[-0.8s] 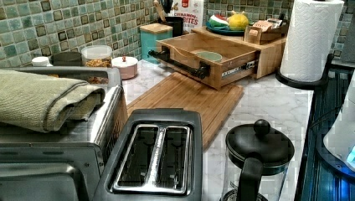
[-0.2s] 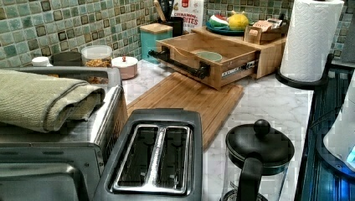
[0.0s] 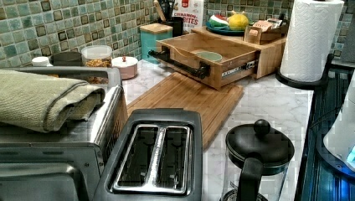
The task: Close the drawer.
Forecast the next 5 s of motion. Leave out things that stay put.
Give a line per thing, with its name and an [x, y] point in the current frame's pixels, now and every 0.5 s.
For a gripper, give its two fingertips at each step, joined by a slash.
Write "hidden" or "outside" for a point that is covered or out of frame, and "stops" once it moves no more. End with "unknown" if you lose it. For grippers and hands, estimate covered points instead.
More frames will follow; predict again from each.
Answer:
wooden drawer with black handle: [206, 59] [206, 59] [206, 59] [206, 59] [206, 59] [206, 59] [207, 59] [208, 58] [214, 57] [224, 54] [232, 51]
light green bowl: [209, 58] [209, 58] [209, 58] [209, 58] [209, 58] [209, 58] [210, 58] [212, 57] [219, 55] hidden hidden
black robot gripper: outside outside [160, 43]/[162, 42] [158, 48]/[160, 47] [155, 56]/[157, 55] [161, 69]/[163, 68] [168, 73]/[170, 73] [172, 74]/[174, 73] [180, 70]/[182, 69] [197, 63]/[199, 63] [210, 59]/[212, 58]

